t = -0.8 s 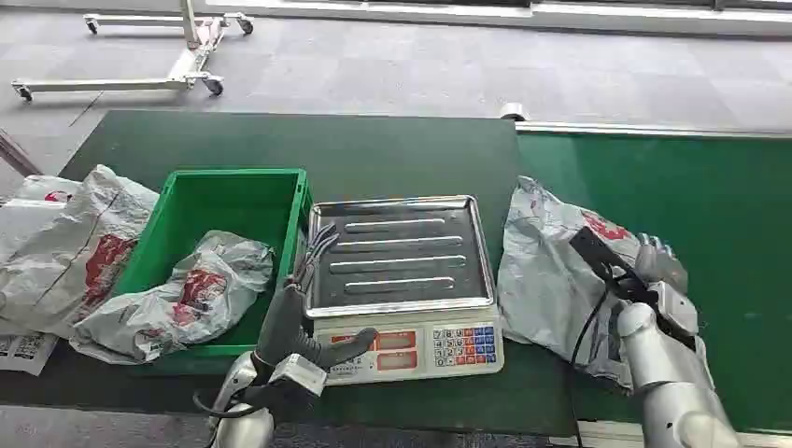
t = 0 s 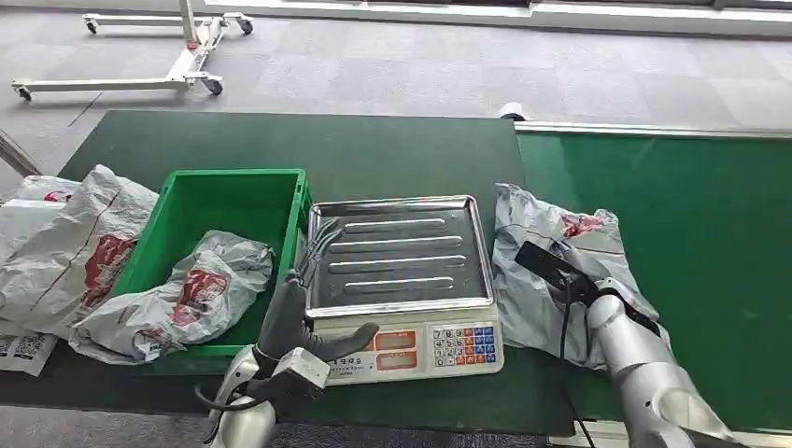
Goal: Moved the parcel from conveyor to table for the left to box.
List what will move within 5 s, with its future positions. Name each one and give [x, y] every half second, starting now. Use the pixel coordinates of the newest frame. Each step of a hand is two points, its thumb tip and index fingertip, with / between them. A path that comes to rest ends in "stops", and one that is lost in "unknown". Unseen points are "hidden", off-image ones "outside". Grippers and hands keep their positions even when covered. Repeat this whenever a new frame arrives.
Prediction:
grey plastic parcel with red print: [570, 278] [569, 283] [608, 201] [572, 163] [460, 193] [424, 216] [423, 228] [421, 241] stops
left robot hand: [375, 328]/[342, 230] [372, 328]/[337, 230] [367, 329]/[327, 230] [369, 331]/[330, 232] [379, 334]/[346, 237] [360, 321]/[317, 237] [304, 292]/[232, 231] [248, 263]/[147, 225] [232, 252]/[123, 222] [287, 248]/[205, 197] [392, 275]/[360, 224]
right robot hand: [559, 250]/[592, 233] [559, 248]/[579, 235] [616, 192]/[635, 181] [577, 175]/[593, 163] [455, 199]/[465, 184] [433, 197]/[440, 176] [425, 196]/[433, 166] [418, 194]/[425, 155] [418, 182]/[441, 127] [475, 158]/[546, 90] [522, 149]/[609, 87]

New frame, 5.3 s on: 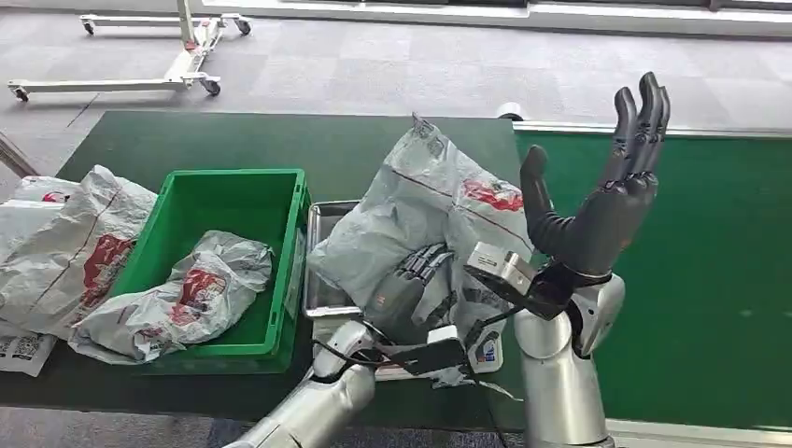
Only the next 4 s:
grey plastic parcel with red print: [424, 239] [443, 238] [328, 189] [177, 208] [189, 208] [201, 209] stops
left robot hand: [453, 297]/[449, 252] [455, 307]/[445, 282] [307, 198]/[285, 181] [205, 191]/[181, 183] [208, 203]/[178, 173] [211, 215]/[176, 162] [246, 232]/[199, 148] [319, 262]/[259, 143] [355, 287]/[292, 153]
right robot hand: [536, 147]/[624, 89] [537, 152]/[624, 94] [543, 160]/[625, 104] [556, 160]/[639, 105] [558, 166]/[639, 113] [559, 172]/[640, 120] [571, 174]/[665, 127] [607, 177]/[735, 145] [639, 186]/[783, 166]

